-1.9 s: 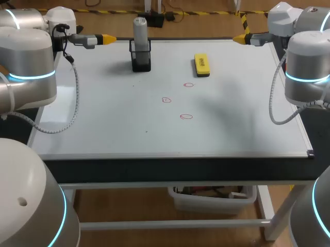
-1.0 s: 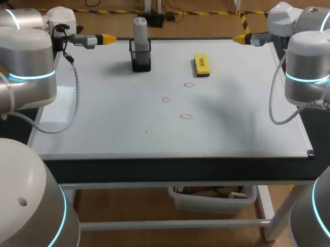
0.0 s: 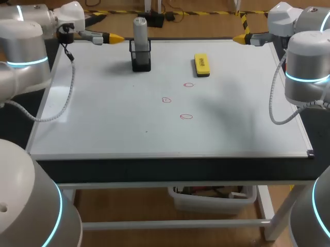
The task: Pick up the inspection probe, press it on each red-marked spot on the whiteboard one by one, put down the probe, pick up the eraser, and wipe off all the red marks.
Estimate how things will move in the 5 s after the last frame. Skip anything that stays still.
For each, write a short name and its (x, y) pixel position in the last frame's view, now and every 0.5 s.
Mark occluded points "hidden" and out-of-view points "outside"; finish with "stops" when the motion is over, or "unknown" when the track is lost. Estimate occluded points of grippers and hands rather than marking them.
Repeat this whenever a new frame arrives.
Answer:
gray cylindrical inspection probe: (141, 42) (141, 42) (141, 42) (141, 42) (141, 42) (141, 42) (141, 41) (140, 29) (136, 17) (116, 18) (97, 33)
robot's left gripper: (114, 26) (128, 27) (139, 28) (145, 30) (147, 31) (146, 31) (146, 29) (145, 17) (141, 3) (122, 0) (99, 19)

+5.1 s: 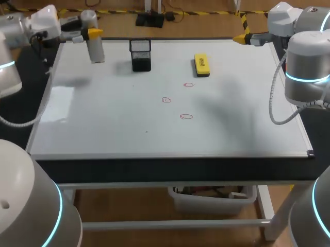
gray cylindrical inspection probe: (93, 37) (87, 49) stops
robot's left gripper: (97, 24) (90, 35) stops
robot's right gripper: (250, 27) (250, 27) (247, 32) (232, 36) (219, 46) (219, 45) (209, 56) (207, 59) (207, 61) stops

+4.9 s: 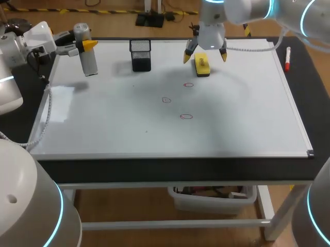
gray cylindrical inspection probe: (86, 50) (86, 50) (86, 50) (86, 50) (86, 50) (86, 50) (86, 50) (87, 51) (94, 55) (100, 59) (114, 65)
yellow whiteboard eraser: (202, 65) (202, 65) (203, 65) (207, 62) (223, 59) (245, 64) (263, 71) (268, 73) stops
robot's left gripper: (89, 36) (89, 36) (89, 36) (89, 36) (89, 36) (89, 36) (89, 36) (89, 36) (89, 36) (91, 36) (121, 55)
robot's right gripper: (205, 62) (203, 63) (202, 65) (205, 62) (223, 58) (248, 65) (265, 73) (269, 74) stops

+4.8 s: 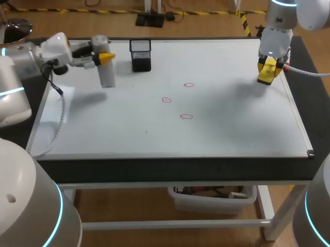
gray cylindrical inspection probe: (104, 62) (129, 70) (149, 75) (159, 76) (164, 76) (165, 77) (165, 77) (164, 76) (152, 73) (126, 67) (99, 62)
robot's left gripper: (107, 47) (137, 59) (156, 63) (167, 63) (171, 65) (173, 67) (172, 67) (171, 67) (163, 61) (133, 50) (103, 47)

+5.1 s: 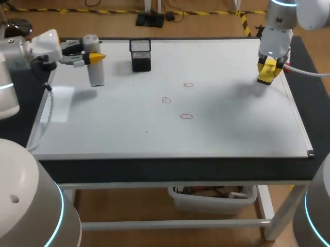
gray cylindrical inspection probe: (94, 61) (90, 62) (86, 63) (81, 64) stops
yellow whiteboard eraser: (268, 72) (248, 72) (228, 72) (208, 73) (182, 78) (182, 77) (174, 85) (166, 93) (160, 97) (162, 98) (170, 100)
robot's left gripper: (98, 48) (85, 50) stops
robot's right gripper: (269, 72) (269, 72) (253, 66) (209, 73) (182, 77) (182, 77) (174, 90) (166, 95) (159, 97) (162, 100) (171, 103)

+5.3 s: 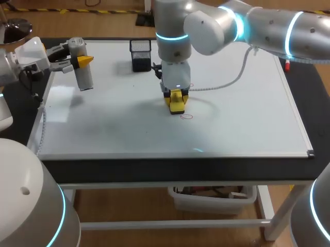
gray cylindrical inspection probe: (81, 64) (81, 64) (81, 64) (81, 64) (81, 64) (81, 64) (81, 64) (82, 64) (88, 65) (119, 69) (151, 68)
yellow whiteboard eraser: (176, 101) (181, 92) (207, 90) (227, 91) (237, 92) (266, 83) (274, 77) (271, 73) (268, 69) stops
robot's left gripper: (84, 51) (84, 51) (84, 51) (84, 51) (84, 51) (84, 51) (84, 51) (84, 51) (91, 52) (125, 57) (158, 56)
robot's right gripper: (177, 102) (182, 92) (208, 91) (234, 93) (238, 93) (268, 85) (275, 79) (268, 72) stops

